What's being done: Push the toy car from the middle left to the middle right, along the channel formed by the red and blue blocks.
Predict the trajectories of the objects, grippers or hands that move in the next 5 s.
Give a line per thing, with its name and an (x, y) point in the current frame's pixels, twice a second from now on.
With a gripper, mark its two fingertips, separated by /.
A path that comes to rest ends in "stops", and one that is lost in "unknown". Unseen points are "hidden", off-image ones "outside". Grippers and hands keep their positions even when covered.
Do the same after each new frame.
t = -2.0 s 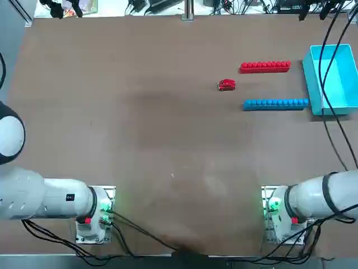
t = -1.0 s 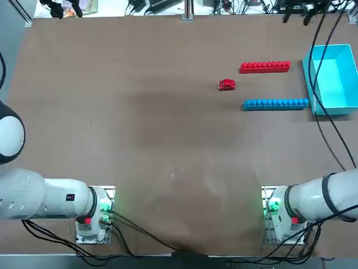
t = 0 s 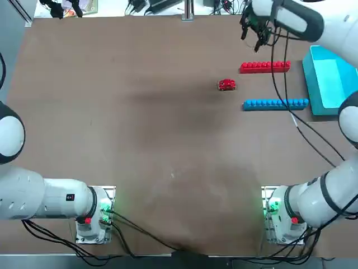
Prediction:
right gripper: (243, 39)/(256, 52) (240, 47)/(249, 60) (238, 55)/(243, 68) (235, 62)/(236, 76) (234, 69)/(234, 82) (233, 72)/(234, 85) (232, 74)/(233, 87) (231, 76)/(232, 89) (231, 78)/(231, 90) (230, 80)/(230, 89) (228, 80)/(228, 89)

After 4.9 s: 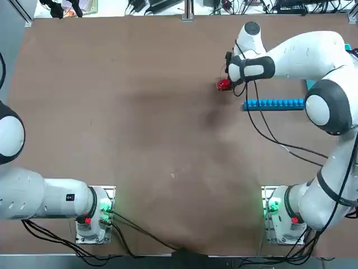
red toy car: (225, 85) (221, 85) (218, 85) (214, 85) (210, 85) (206, 85) (205, 85) (217, 84) (252, 83) (288, 80) (295, 79)
right gripper: (229, 80)/(229, 89) (225, 81)/(225, 90) (222, 81)/(222, 90) (218, 81)/(218, 90) (214, 81)/(214, 90) (210, 80)/(210, 90) (208, 78)/(208, 90) (207, 69)/(208, 85) (207, 62)/(209, 79) (210, 55)/(215, 72) (214, 45)/(221, 62)

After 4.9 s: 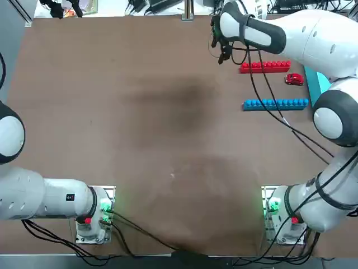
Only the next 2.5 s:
right gripper: (213, 47)/(220, 64) (218, 38)/(228, 53) (233, 31)/(249, 40) (253, 27)/(271, 30) (274, 21)/(294, 20) (286, 16)/(307, 15)

